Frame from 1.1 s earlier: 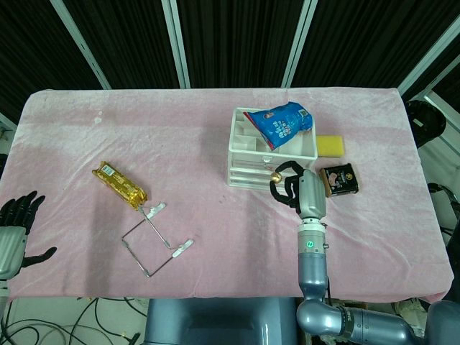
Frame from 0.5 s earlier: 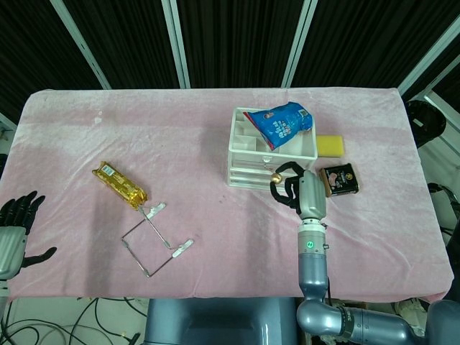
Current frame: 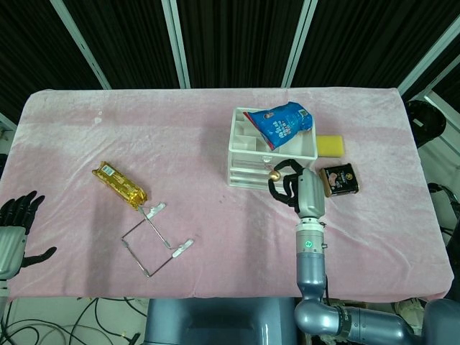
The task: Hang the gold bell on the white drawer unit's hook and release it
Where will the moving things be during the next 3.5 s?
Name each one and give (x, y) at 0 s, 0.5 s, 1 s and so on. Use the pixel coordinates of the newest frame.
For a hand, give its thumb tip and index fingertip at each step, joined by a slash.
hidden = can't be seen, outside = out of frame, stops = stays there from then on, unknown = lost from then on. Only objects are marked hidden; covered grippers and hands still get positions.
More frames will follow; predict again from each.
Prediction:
gold bell: (275, 175) (272, 178) (268, 181) (270, 191) (267, 191) (264, 185) (257, 185) (259, 185)
right robot hand: (270, 180)/(275, 169) (267, 183)/(272, 172) (264, 186)/(270, 175) (266, 196)/(270, 185) (266, 207)/(275, 185) (267, 218)/(282, 180) (301, 235)/(312, 190) (374, 265)/(382, 212)

